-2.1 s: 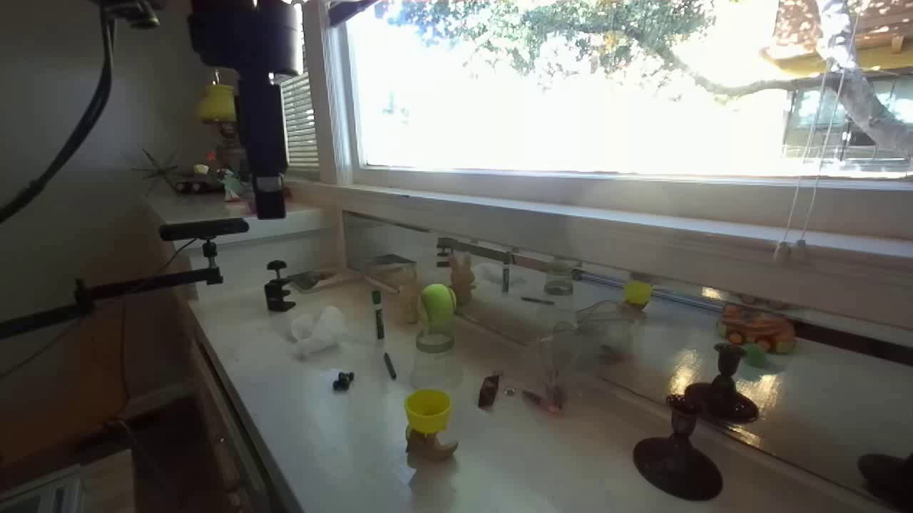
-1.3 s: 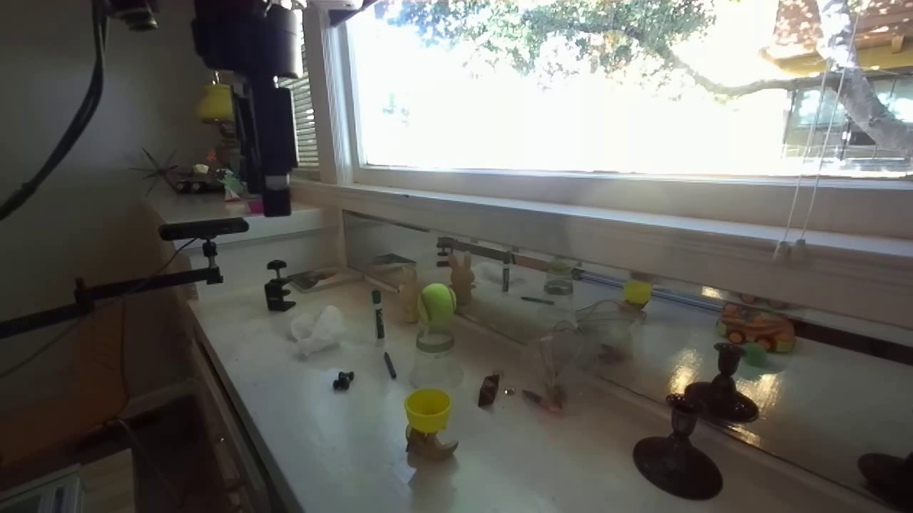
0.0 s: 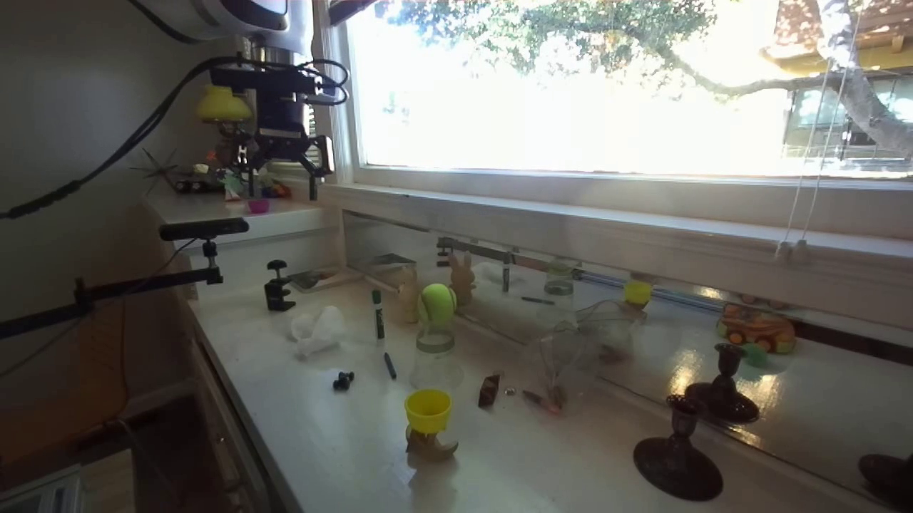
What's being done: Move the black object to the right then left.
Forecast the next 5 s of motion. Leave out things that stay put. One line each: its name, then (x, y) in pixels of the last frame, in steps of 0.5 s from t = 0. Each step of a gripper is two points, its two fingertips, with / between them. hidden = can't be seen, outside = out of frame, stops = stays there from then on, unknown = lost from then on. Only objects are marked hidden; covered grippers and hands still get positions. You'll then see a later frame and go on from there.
gripper: (313, 200)/(259, 198) (315, 202)/(261, 200) (315, 215)/(262, 214) (321, 220)/(276, 225) (315, 220)/(280, 226) (302, 223)/(268, 222) (303, 225)/(268, 224) (303, 238)/(266, 235) (299, 240)/(262, 238) (297, 248)/(260, 247) (295, 250)/(258, 250)

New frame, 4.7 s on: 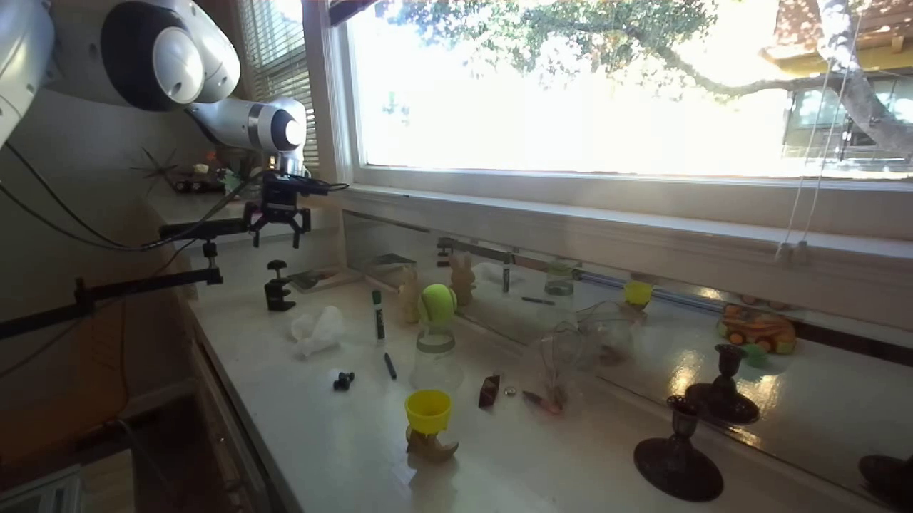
gripper: (295, 248)/(259, 247) (295, 250)/(259, 250) (295, 256)/(258, 256) (294, 262)/(258, 262) (296, 267)/(261, 269) (296, 270)/(270, 273) (291, 271)/(278, 272) (290, 271)/(276, 271) (288, 271)/(274, 271) stops

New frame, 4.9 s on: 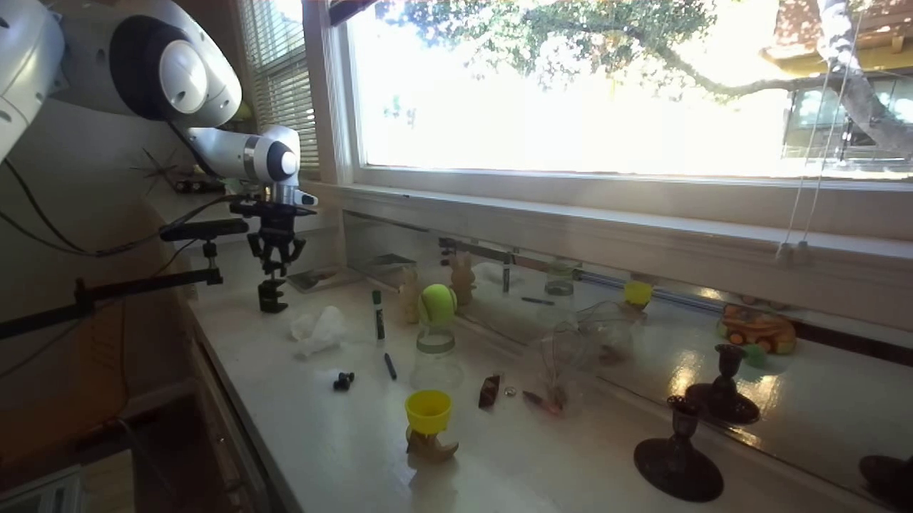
gripper: (283, 276)/(270, 274) (284, 279)/(272, 277) (281, 282)/(270, 280) (277, 286)/(266, 284) (283, 288)/(272, 286) (286, 278)/(263, 274) (259, 279)/(222, 272) (278, 282)/(239, 279) (289, 281)/(249, 279) (298, 281)/(259, 282) (292, 285)/(269, 285)

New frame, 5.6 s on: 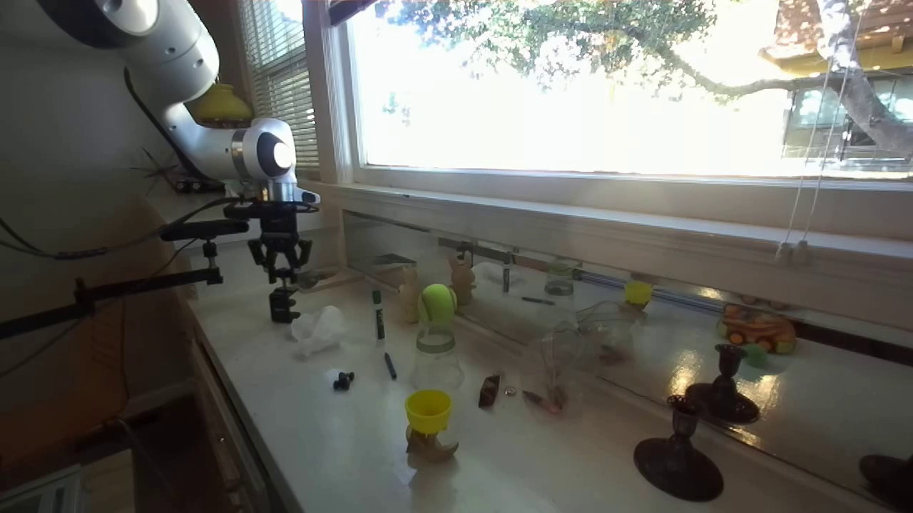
gripper: (294, 283)/(275, 283) (293, 281)/(277, 279) (291, 281)/(279, 278) (290, 281)/(279, 278) (288, 281)/(278, 277) (289, 280)/(268, 273) (287, 276)/(261, 271) (247, 238)/(223, 231) (240, 238)/(217, 231) (240, 245)/(226, 239) (232, 244)/(229, 238)

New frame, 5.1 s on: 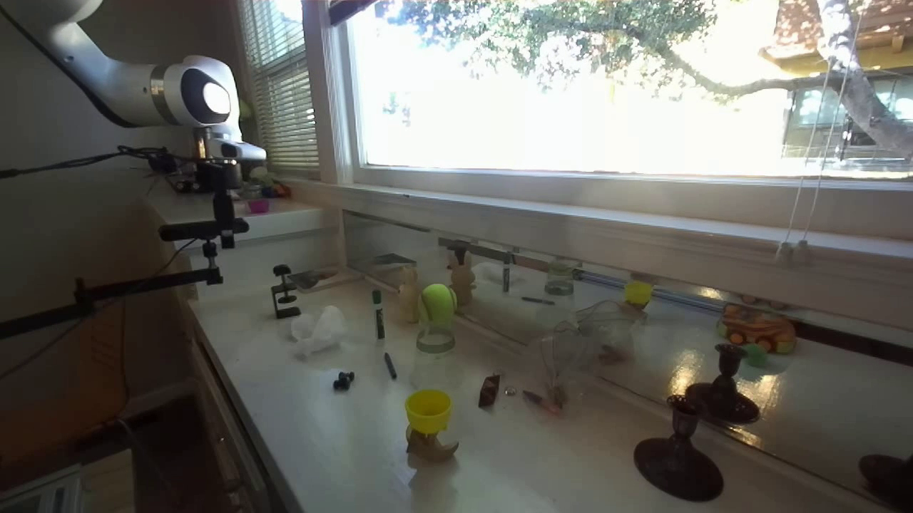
gripper: (230, 248)/(229, 241) (222, 260)/(232, 252) (208, 260)/(227, 251) (197, 249)/(225, 240) (200, 247)/(227, 237) (216, 220)/(236, 210) (187, 211)/(206, 198) (131, 204)/(163, 204) (142, 207)/(172, 208) (169, 217)/(184, 223) (234, 222)/(235, 226)

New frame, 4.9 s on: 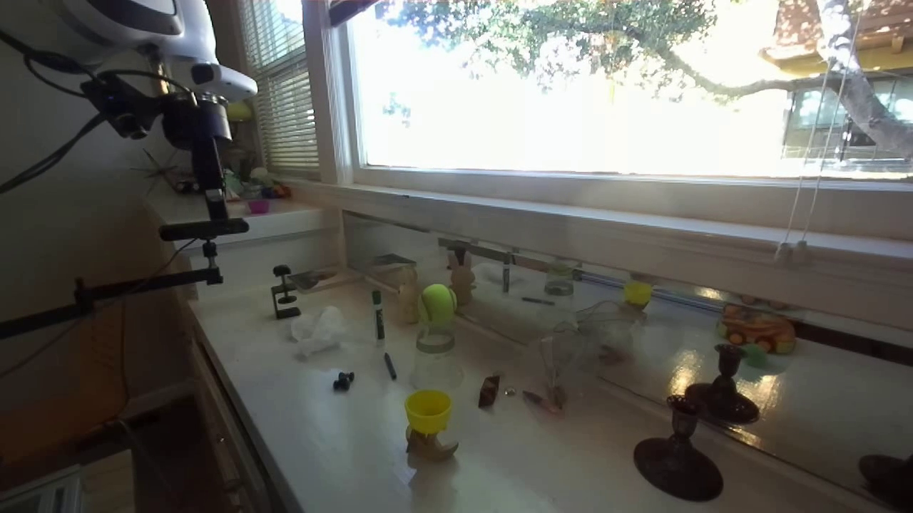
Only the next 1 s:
gripper: (221, 218)/(224, 226) (247, 233)/(244, 233) (246, 237)/(236, 234)

